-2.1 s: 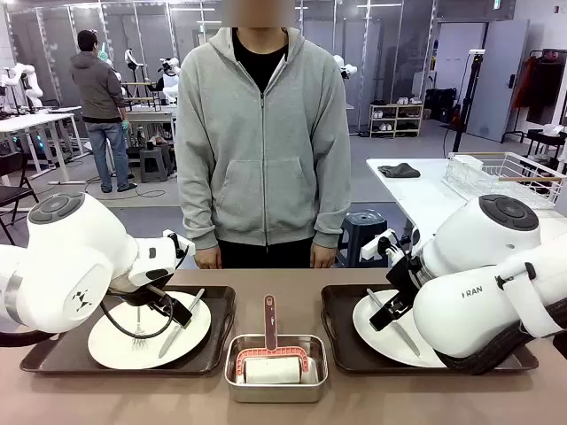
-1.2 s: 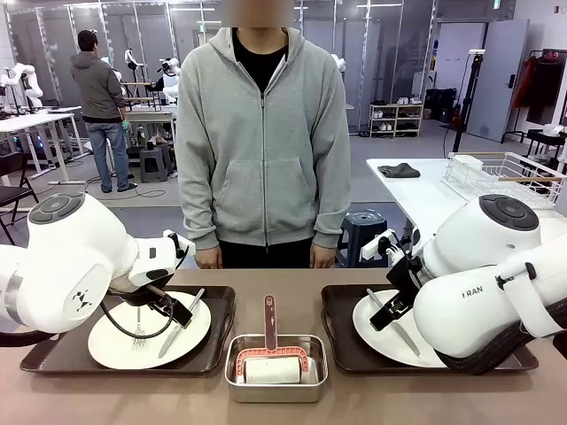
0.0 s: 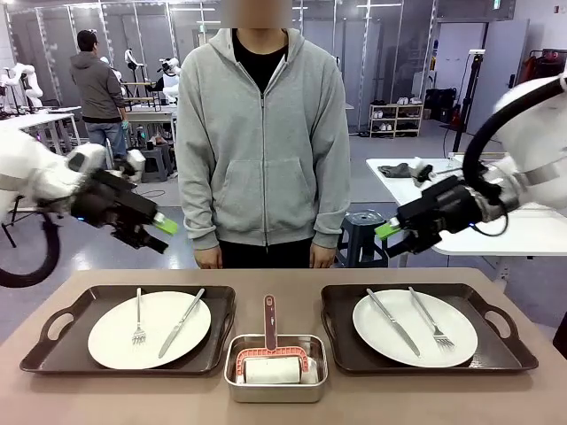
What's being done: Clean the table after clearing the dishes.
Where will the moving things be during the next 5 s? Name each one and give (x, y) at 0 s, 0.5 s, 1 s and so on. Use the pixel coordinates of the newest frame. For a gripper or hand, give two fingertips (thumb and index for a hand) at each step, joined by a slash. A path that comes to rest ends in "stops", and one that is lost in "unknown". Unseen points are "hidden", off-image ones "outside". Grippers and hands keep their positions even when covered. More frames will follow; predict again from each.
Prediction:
dark brown tray: (427, 328) (427, 328) (427, 328) (427, 328) (427, 328) (427, 328) (427, 328) (427, 328) (422, 308) (416, 283) (403, 244)
white plate: (415, 328) (415, 328) (415, 328) (415, 328) (415, 328) (415, 328) (415, 328) (415, 328) (412, 307) (409, 281) (400, 241)
silver knife: (394, 323) (394, 323) (394, 323) (394, 323) (394, 323) (394, 323) (394, 323) (394, 323) (393, 303) (391, 279) (385, 243)
silver fork: (431, 320) (431, 320) (431, 320) (431, 320) (431, 320) (431, 320) (431, 320) (431, 320) (426, 298) (419, 272) (404, 234)
hand on the left: (219, 267)/(214, 275) (219, 267)/(214, 275) (219, 267)/(214, 275) (219, 267)/(214, 275) (219, 267)/(214, 275) (218, 267)/(213, 275) (241, 265)/(235, 273) (290, 261)/(288, 269) (307, 259)/(305, 267) (316, 256)/(313, 264) (326, 242)/(323, 249)
hand on the right: (312, 266)/(317, 274) (312, 266)/(317, 274) (312, 266)/(317, 274) (312, 266)/(317, 274) (312, 266)/(317, 274) (311, 264)/(315, 272) (317, 258)/(320, 267) (408, 255)/(417, 262) (430, 249)/(439, 253) (434, 242)/(444, 243) (411, 217)/(419, 216)
robot's left gripper: (171, 230)/(165, 248) (57, 237)/(65, 269) outside outside stops
robot's right gripper: (389, 255)/(381, 234) (467, 273)/(468, 237) outside outside outside stops

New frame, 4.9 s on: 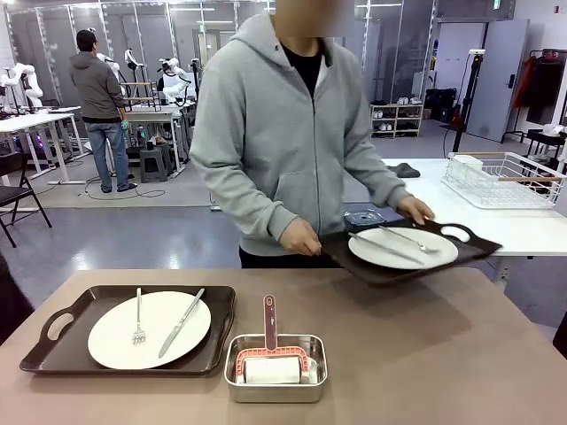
dark brown tray: (407, 251) (394, 221) (405, 202) (419, 196) (428, 192) stops
white plate: (403, 248) (395, 218) (406, 200) (418, 194) (425, 190) stops
silver knife: (386, 249) (386, 220) (403, 202) (413, 196) (420, 192) (420, 192) (423, 183) (429, 160) (434, 142) hidden hidden
silver fork: (409, 240) (391, 211) (400, 195) (412, 190) (419, 187) stops
dark gray cloth: (400, 171) (400, 171) (400, 171) (400, 171) (400, 171) (400, 171) hidden hidden (426, 135) hidden hidden
hand on the left: (320, 245)/(318, 253) (352, 228)/(347, 234) (391, 212)/(387, 218) (408, 205)/(404, 212) (411, 203)/(408, 210) (413, 197)/(408, 203) (429, 175)/(424, 182) (431, 157)/(428, 165) (432, 143)/(431, 151) outside outside
hand on the right: (422, 223)/(431, 221) (376, 197)/(383, 195) (372, 185)/(378, 183) outside outside (383, 170)/(389, 167) outside outside outside outside outside
robot's right gripper: outside outside outside outside outside outside outside outside (471, 257)/(460, 235) (359, 276)/(349, 279) (330, 281)/(327, 292)

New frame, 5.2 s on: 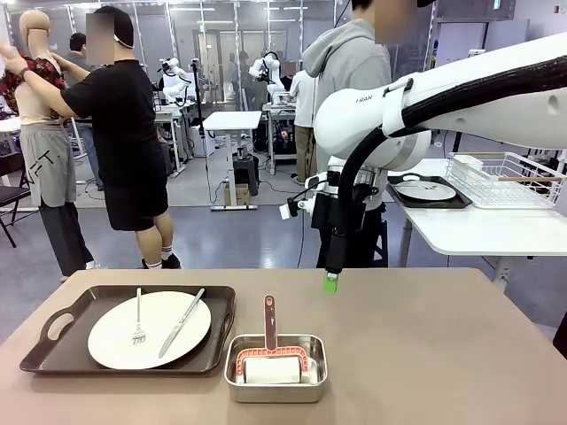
pink lint roller: (272, 351) (272, 351) (272, 351) (272, 351) (272, 351) (272, 351) (272, 351) (272, 352) (272, 349) (272, 331) (290, 254)
silver knife: hidden hidden hidden hidden hidden hidden hidden hidden (441, 131) (469, 146) (470, 156)
dark gray cloth: hidden hidden hidden hidden hidden hidden (417, 152) (417, 147) (409, 147) (394, 157) hidden
hand on the left: outside outside outside outside outside (418, 147)/(415, 155) (412, 142)/(410, 150) (417, 134)/(416, 142) (441, 127)/(438, 135) (478, 126)/(473, 136) (462, 145)/(457, 154)
robot's right gripper: (330, 282)/(328, 293) (323, 282)/(323, 294) (293, 297)/(296, 307) (282, 308)/(285, 315) (279, 316)/(284, 318) (275, 319)/(278, 318) (270, 324)/(271, 321) (270, 328)/(270, 326) (270, 326)/(270, 326) (270, 300)/(269, 300) (286, 222)/(281, 223)

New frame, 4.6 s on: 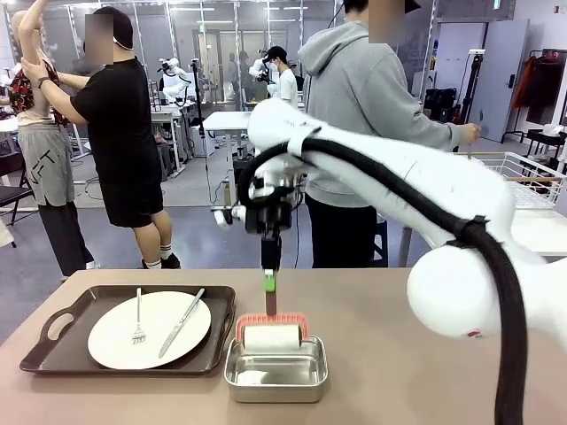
pink lint roller: (271, 319) (295, 238) (318, 200) (348, 227) (373, 266) (392, 297) (402, 321) (382, 315) (361, 308) (355, 309) (357, 316)
white plate: hidden (425, 190) (425, 190) hidden hidden hidden hidden hidden hidden hidden (540, 128)
silver knife: (469, 149) (470, 158) (470, 161) (470, 161) hidden hidden hidden hidden hidden hidden (470, 161)
dark gray cloth: hidden hidden (412, 165) (415, 154) hidden hidden hidden hidden (409, 181) (408, 173) (406, 163)
hand on the left: (479, 129)/(474, 139) (458, 149)/(452, 157) (436, 177)/(432, 186) (429, 184)/(424, 192) outside outside outside outside outside outside (548, 106)/(547, 118)
robot's right gripper: (271, 284)/(269, 284) (293, 207)/(288, 208) (325, 165)/(317, 165) (353, 203)/(344, 202) (383, 258)/(373, 257) (426, 311)/(416, 311) (415, 293)/(405, 292) (392, 277)/(382, 274) (374, 288)/(367, 282) (376, 295)/(371, 289) (379, 304)/(375, 298)

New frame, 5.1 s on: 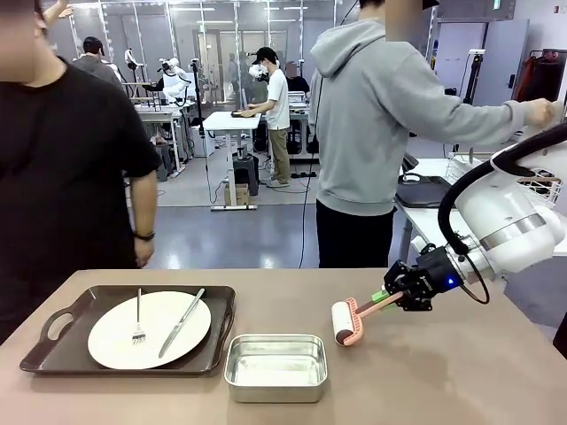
pink lint roller: (358, 318) (367, 320) (403, 321) (463, 326) (505, 329) (522, 323) (526, 311) (525, 303) (525, 305) (525, 305) (478, 287)
white plate: (544, 129) (539, 157) (534, 166) stops
hand on the left: (553, 106)/(551, 119) (546, 129)/(546, 136) (557, 137)/(561, 145) (488, 175)/(485, 183) (431, 198)/(426, 206) (396, 209)/(390, 217) (382, 213)/(376, 222) (368, 216)/(362, 224) (316, 225)/(311, 233) (230, 243)/(227, 251) (232, 247)/(229, 254)
hand on the right: outside outside outside outside outside outside outside outside (362, 208)/(365, 214) (321, 231)/(323, 238) (320, 251)/(322, 258)
robot's right gripper: (379, 306)/(375, 300) (389, 309)/(385, 303) (431, 311)/(427, 305) (491, 316)/(486, 309) (532, 317)/(526, 310) (550, 315)/(544, 309) (555, 294)/(550, 287) (554, 293)/(550, 286) (554, 293)/(550, 286) (554, 293)/(550, 286) (506, 269)/(502, 264)

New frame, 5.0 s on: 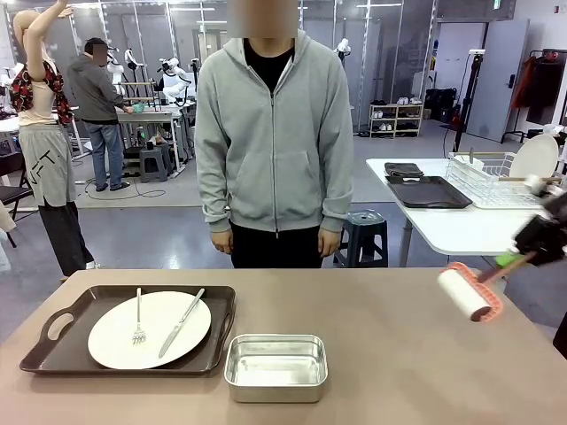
pink lint roller: (478, 287) (399, 290) (343, 297) (311, 297) (306, 299) (298, 310) (284, 324) (279, 336) (276, 344) stops
hand on the left: (232, 247)/(229, 254) (238, 265)/(233, 273) (216, 266)/(211, 274) (195, 267)/(190, 275) (200, 265)/(195, 274) (211, 265)/(206, 274) stops
hand on the right: (320, 251)/(322, 258) (328, 267)/(333, 275) (314, 265)/(319, 273) (293, 265)/(299, 272) (301, 266)/(305, 274) (312, 267)/(317, 275) stops
robot's right gripper: (506, 269)/(502, 264) (411, 260)/(408, 261) (333, 259)/(331, 263) (303, 258)/(300, 261) (304, 271)/(302, 275) (286, 279)/(284, 284) (277, 298)/(275, 304) (273, 305)/(272, 310) (273, 315)/(272, 320) (275, 308)/(272, 319) (278, 293)/(274, 311)

